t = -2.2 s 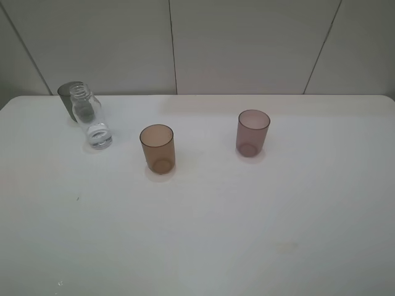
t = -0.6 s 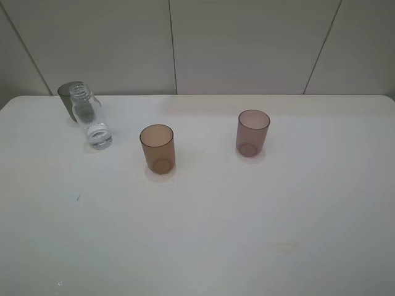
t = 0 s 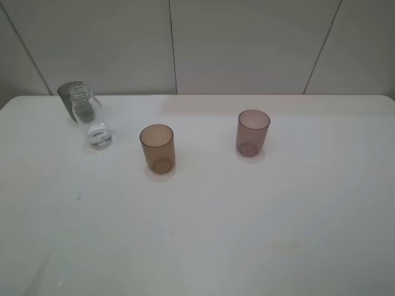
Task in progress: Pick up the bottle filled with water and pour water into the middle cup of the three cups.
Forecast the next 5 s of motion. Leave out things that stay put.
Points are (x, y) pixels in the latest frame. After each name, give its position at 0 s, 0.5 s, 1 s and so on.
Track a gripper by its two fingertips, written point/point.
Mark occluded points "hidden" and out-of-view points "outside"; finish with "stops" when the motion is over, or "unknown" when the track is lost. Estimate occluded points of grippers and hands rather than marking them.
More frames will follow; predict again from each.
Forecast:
clear plastic bottle: (91, 117) (91, 117) (91, 117) (91, 117) (91, 117) (91, 117) (92, 116) (97, 114) (97, 109) (92, 97) (91, 98)
black robot gripper: outside (23, 90)/(70, 97) (52, 108)/(94, 114) (60, 123)/(98, 126) (68, 123)/(106, 125) (77, 122)/(114, 124) (84, 121)/(120, 123) (88, 120)/(121, 122) (88, 116)/(117, 117) (82, 104)/(112, 106) (81, 101)/(109, 113)

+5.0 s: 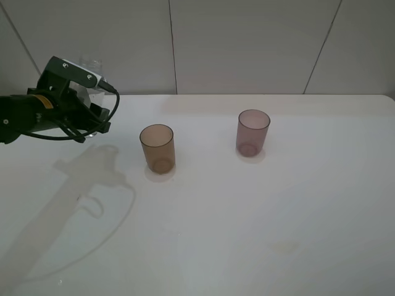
clear plastic bottle: (91, 98) (99, 128) (103, 128) (98, 126) (89, 127) (89, 125) (90, 130) (89, 126) (87, 122) (86, 119) (89, 116)
black robot gripper: (81, 101)/(109, 113) (92, 120)/(111, 145) (97, 117)/(108, 150) (93, 113)/(100, 147) (88, 113)/(91, 147) (87, 109)/(88, 143) (91, 113)/(90, 147) (90, 109)/(87, 143) (89, 106)/(84, 139) (89, 102)/(82, 136) (92, 99)/(85, 133)

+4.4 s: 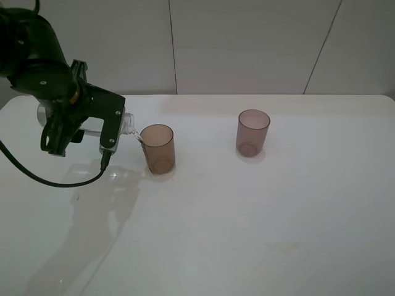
clear plastic bottle: (85, 119) (88, 116) (91, 113) (96, 109) (100, 104) (103, 100) (105, 97) (108, 97) (109, 97) (109, 95) (111, 93)
black robot gripper: (88, 102)/(81, 136) (92, 100)/(84, 134) (95, 97)/(87, 131) (100, 93)/(90, 127) (105, 88)/(92, 123) (109, 84)/(94, 118) (112, 81)/(96, 115) (115, 82)/(97, 115) (117, 82)/(98, 114) (119, 80)/(98, 112) (121, 79)/(99, 109)

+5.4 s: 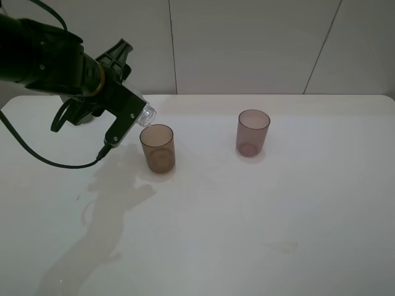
clear plastic bottle: (120, 91) (123, 90) (126, 89) (121, 82) (106, 69) (90, 56) (73, 66) (76, 102) (84, 123) (87, 134) (85, 134)
black robot gripper: (129, 76)/(106, 107) (133, 75)/(109, 105) (137, 75)/(112, 103) (130, 70)/(112, 98) (107, 59)/(108, 88) (84, 49)/(105, 78) (64, 67)/(98, 86) (66, 110)/(101, 114) (74, 130)/(108, 132) (76, 139)/(111, 141) (72, 135)/(113, 138)

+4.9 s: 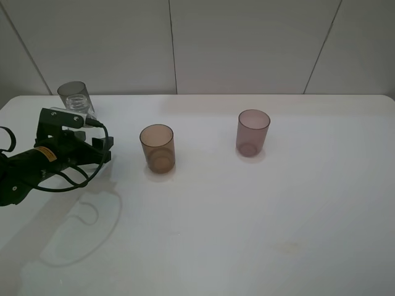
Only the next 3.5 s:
black robot gripper: (73, 138)/(113, 141) (65, 115)/(111, 118) (46, 55)/(91, 62) outside outside outside outside outside

